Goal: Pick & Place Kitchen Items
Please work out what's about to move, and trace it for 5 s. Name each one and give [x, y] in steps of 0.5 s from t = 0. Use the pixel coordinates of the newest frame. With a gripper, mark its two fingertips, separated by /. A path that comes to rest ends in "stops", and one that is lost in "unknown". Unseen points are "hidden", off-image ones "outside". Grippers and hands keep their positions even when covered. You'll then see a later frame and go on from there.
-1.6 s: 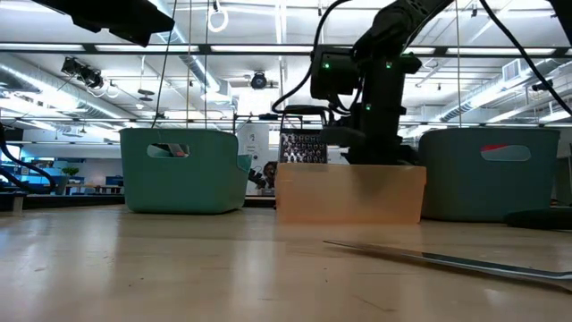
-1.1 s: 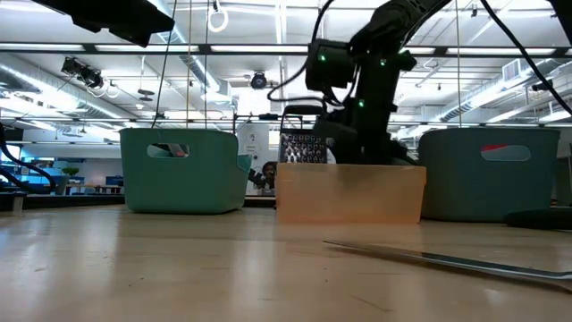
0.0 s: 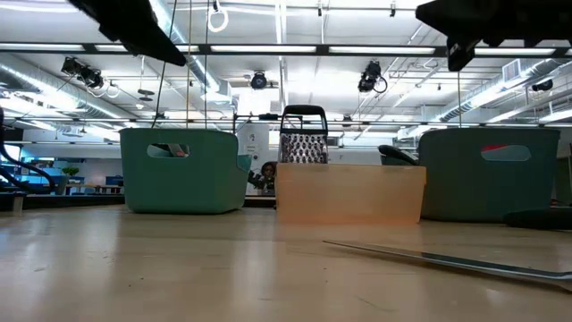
robot's left gripper: [183, 62]/[182, 62] [188, 107]/[177, 106] [202, 119]/[192, 117] [189, 138]/[178, 138] [186, 144]/[180, 143] [179, 142]/[179, 142] [174, 140]/[173, 139] [189, 105]/[185, 102] outside [153, 38]/[152, 37] [146, 53]/[144, 51]
robot's right gripper: [418, 11]/[418, 13] [427, 3]/[426, 5] outside/[430, 0] outside/[430, 0] outside/[429, 0] outside/[429, 0] outside/[429, 0] outside/[429, 1] [428, 5]/[426, 7] [424, 10]/[422, 12] [411, 16]/[411, 16]

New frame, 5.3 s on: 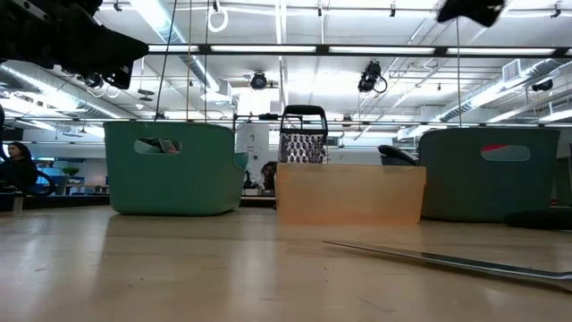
black ladle: [545, 219] [545, 219] [545, 219] [545, 219] [538, 196] [522, 138] [514, 24] [550, 10] [543, 33] [542, 40] [517, 27]
robot's right gripper: [440, 22]/[440, 22] outside outside outside outside outside [559, 41]/[551, 53] [541, 25]/[531, 38] [527, 39]/[517, 49] [515, 6]/[506, 17] outside

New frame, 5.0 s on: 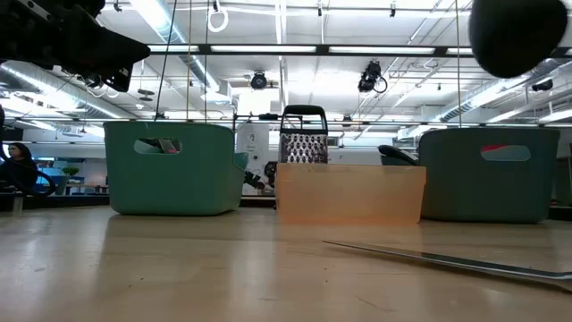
green plastic basket: [487, 174] [487, 174] [487, 174] [491, 174] [500, 174] [490, 175] stops
black ladle: [517, 27] [454, 46] [445, 96] [445, 133] [450, 157] [437, 168] stops
black-handled utensil: [416, 165] [416, 165] [416, 165] [418, 165] [422, 165] [410, 168] [398, 171] stops
robot's right gripper: outside [423, 8]/[424, 12] [423, 87]/[426, 89] [419, 128]/[423, 129] [422, 155]/[427, 155] [408, 152]/[417, 154] [400, 117]/[408, 122] [419, 24]/[419, 25] [453, 7]/[453, 7] [454, 31]/[454, 32] [458, 20]/[458, 20]

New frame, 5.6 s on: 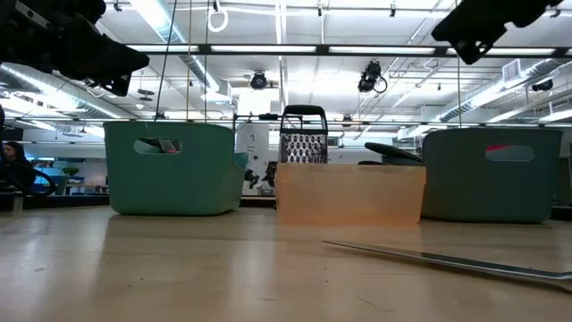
silver table knife: [469, 264] [469, 264] [469, 264] [469, 264] [465, 264] [449, 266] [439, 258] [440, 254] [445, 252] stops
robot's right gripper: [437, 34]/[436, 36] outside outside outside outside outside outside [496, 289]/[495, 289] outside outside outside

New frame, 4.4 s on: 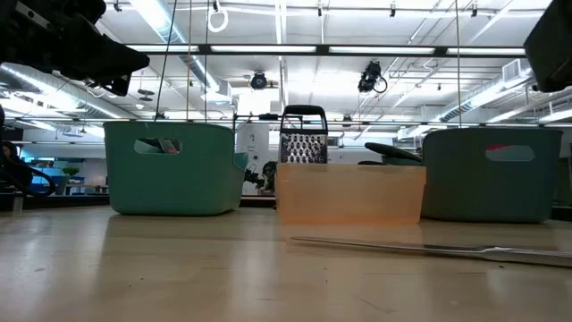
silver table knife: [450, 250] [447, 253] [445, 255] [437, 252] [429, 246] [425, 242] stops
robot's left gripper: [148, 62]/[146, 61] [147, 62]/[146, 61] [148, 63]/[146, 61] [148, 63]/[146, 61] [148, 62]/[146, 61] [148, 47]/[146, 46] [176, 53]/[175, 53] [202, 80]/[201, 79] [219, 77]/[219, 76] [220, 80]/[220, 80] [254, 141]/[254, 141]
robot's right gripper: outside outside [568, 275]/[567, 275] [502, 255]/[501, 255] [469, 256]/[468, 256] [435, 200]/[434, 200] [526, 177]/[513, 176] outside/[539, 208] outside/[527, 235] outside/[534, 267] [553, 275]/[532, 267]

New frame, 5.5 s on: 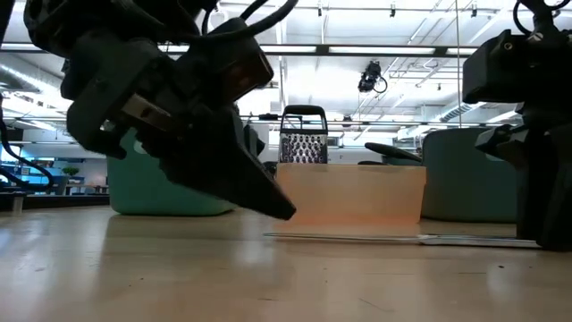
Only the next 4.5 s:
silver table knife: [425, 240] [428, 240] [432, 240] [436, 240] [442, 241] [442, 241] [437, 237] [433, 233] [427, 233] [428, 236]
robot's left gripper: [292, 211]/[292, 211] [282, 226]/[282, 226] [278, 238]/[278, 238] [280, 270]/[280, 270] [279, 270]/[279, 271] [280, 270]/[280, 270] [283, 248]/[282, 249] [268, 181]/[267, 181] [279, 168]/[278, 168] [289, 224]/[281, 223]
robot's right gripper: [555, 275]/[532, 267] [557, 276]/[534, 267] [559, 276]/[534, 267] outside/[559, 266] outside outside outside outside outside outside

